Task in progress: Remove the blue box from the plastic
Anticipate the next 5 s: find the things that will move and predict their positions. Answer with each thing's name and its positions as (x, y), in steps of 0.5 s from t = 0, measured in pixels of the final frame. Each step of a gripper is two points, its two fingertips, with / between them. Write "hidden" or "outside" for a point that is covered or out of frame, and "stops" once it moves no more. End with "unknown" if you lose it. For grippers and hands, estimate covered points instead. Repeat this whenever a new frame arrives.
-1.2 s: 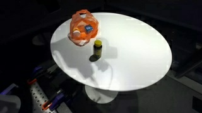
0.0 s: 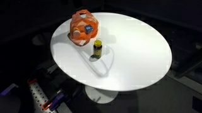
gripper: (79, 9)/(67, 6) (80, 15)/(69, 8) (81, 16)/(70, 10) (81, 22)/(71, 16) (82, 24)/(69, 18) (86, 25)/(73, 21) (89, 23)/(76, 20) (90, 24)/(77, 22) (91, 26)/(79, 25) (92, 26)/(81, 25) (93, 28)/(82, 27)

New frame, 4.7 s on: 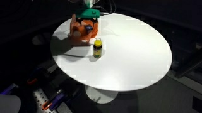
blue box: (89, 30) (89, 29) (88, 29) (89, 26) (87, 23) (87, 22) (93, 25) (103, 31) (111, 38) (112, 47) (112, 50)
gripper: (93, 27)/(82, 26) (93, 28)/(83, 27) (92, 29)/(83, 28) (92, 28)/(85, 27) (91, 24)/(83, 23) (89, 23)/(81, 21) (98, 23)/(90, 21) (112, 28)/(104, 25) (116, 40)/(108, 35) (112, 48)/(103, 42) (108, 43)/(97, 36)

